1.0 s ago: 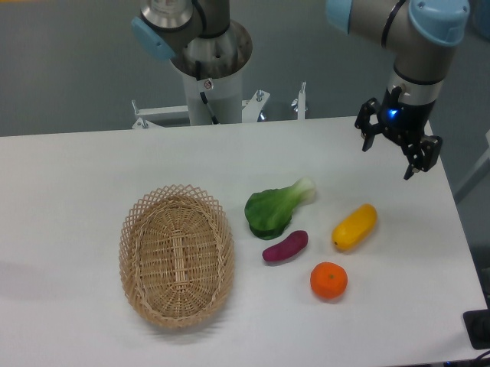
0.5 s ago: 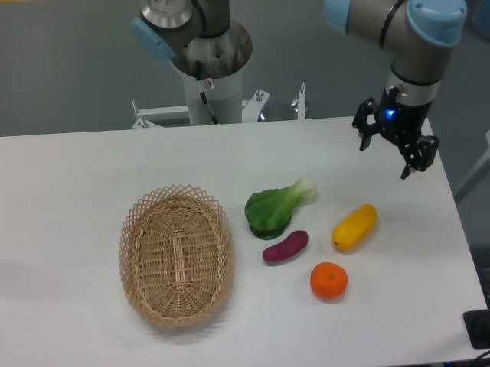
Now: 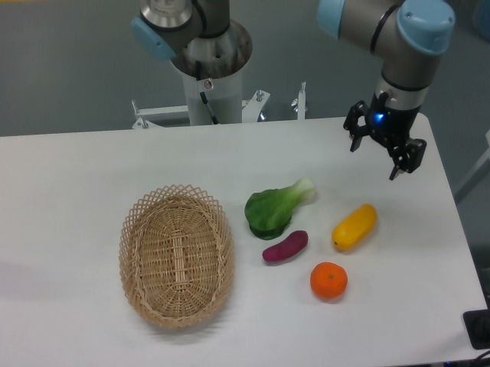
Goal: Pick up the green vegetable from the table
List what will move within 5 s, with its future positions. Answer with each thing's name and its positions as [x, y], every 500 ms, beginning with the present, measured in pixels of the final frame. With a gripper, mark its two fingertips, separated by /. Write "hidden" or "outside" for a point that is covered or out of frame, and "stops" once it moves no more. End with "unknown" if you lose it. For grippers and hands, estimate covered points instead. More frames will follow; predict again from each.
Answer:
green bok choy: [277, 209] [277, 209] [277, 209] [277, 209] [277, 209] [277, 209] [277, 210] [285, 206] [304, 190] [330, 196] [344, 205]
gripper: [393, 174]/[357, 149] [372, 183]/[339, 159] [346, 191]/[320, 163] [317, 186]/[291, 160] [309, 196]/[283, 170] [309, 199]/[285, 174] [304, 195]/[294, 184] [309, 192]/[302, 184] [330, 169]/[323, 160] [367, 174]/[356, 166] [378, 189]/[365, 182]

